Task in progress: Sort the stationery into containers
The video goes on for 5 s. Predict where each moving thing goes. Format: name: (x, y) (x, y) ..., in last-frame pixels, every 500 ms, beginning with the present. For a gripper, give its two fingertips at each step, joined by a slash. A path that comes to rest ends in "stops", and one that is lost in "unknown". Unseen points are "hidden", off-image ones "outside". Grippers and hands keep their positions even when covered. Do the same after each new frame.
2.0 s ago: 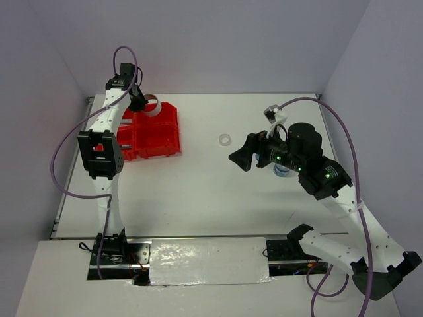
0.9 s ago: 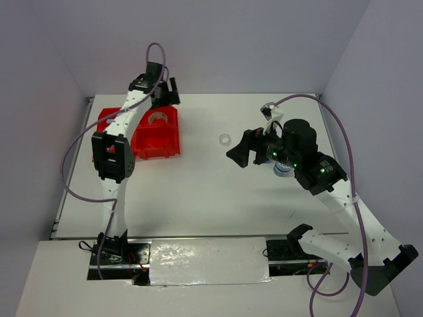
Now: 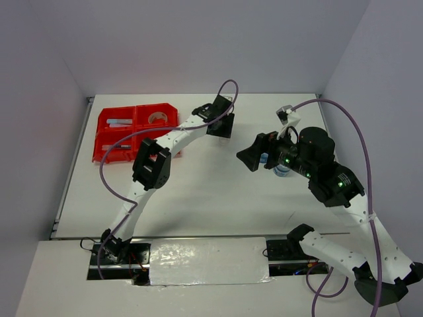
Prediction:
small clear tape roll: (225, 139) (225, 139) (217, 132) (166, 104) (154, 107) (156, 117) (158, 121) stops
robot's left gripper: (214, 134)/(227, 136) (212, 139)/(223, 141) (213, 134)/(213, 134) (144, 92)/(144, 92) (150, 107)/(150, 107) (151, 119)/(153, 118) (145, 118)/(159, 114) (172, 91)/(192, 88) (221, 121)/(241, 123) (244, 135)/(261, 143) (256, 137)/(272, 146)
robot's right gripper: (238, 153)/(257, 145) (237, 153)/(257, 146) (237, 153)/(256, 146) (233, 154)/(252, 147) (231, 154)/(249, 147) (231, 154)/(250, 147) (231, 154)/(249, 147) (258, 143)/(281, 149) (281, 157)/(302, 169) (300, 162)/(319, 180) (291, 171)/(312, 186)

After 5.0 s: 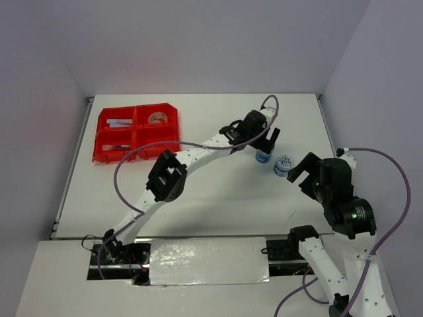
blue jar with patterned lid: (264, 152) (266, 153) (263, 151) (231, 124) (183, 115) (153, 125) (151, 136) (145, 139) (146, 140) (149, 143) (149, 143)
robot's left gripper: (256, 138)/(273, 147) (256, 148)/(273, 158) (257, 145)/(269, 153) (238, 142)/(252, 150) (149, 92)/(168, 91) (143, 122)/(159, 120) (141, 137)/(157, 135) (134, 141)/(150, 138) (134, 141)/(152, 137) (132, 136)/(152, 131) (150, 121)/(172, 118)
robot's right gripper: (291, 172)/(312, 186) (289, 173)/(311, 185) (287, 173)/(309, 185) (283, 172)/(305, 184) (269, 159)/(289, 170) (262, 156)/(281, 166) (262, 156)/(281, 166) (258, 157)/(277, 167) (256, 158)/(276, 167) (258, 159)/(278, 168) (274, 157)/(296, 166)

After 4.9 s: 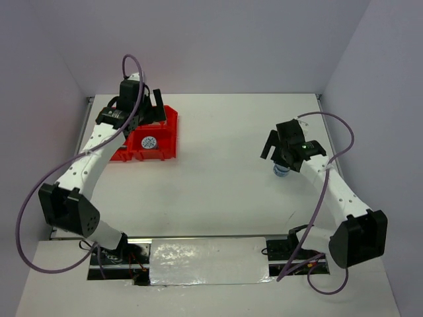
blue jar with patterned lid: (283, 166) (283, 166) (283, 166) (283, 166) (280, 166) (239, 151) (189, 135) (170, 135) (165, 140) (163, 142) (161, 144)
robot's left gripper: (140, 118)/(163, 114) (177, 148)/(198, 149) (197, 158)/(218, 162) (200, 162)/(221, 166) (196, 165)/(217, 169) (174, 161)/(197, 162) (122, 151)/(146, 142) (118, 151)/(143, 144) (114, 152)/(139, 144) (115, 153)/(140, 146) (118, 154)/(143, 148)
robot's right gripper: (267, 157)/(289, 165) (292, 158)/(312, 171) (286, 155)/(305, 169) (280, 156)/(299, 168) (277, 156)/(294, 166) (248, 161)/(264, 166) (171, 128)/(186, 132) (166, 130)/(181, 134) (160, 138)/(174, 140) (158, 140)/(172, 142) (156, 146)/(175, 146)

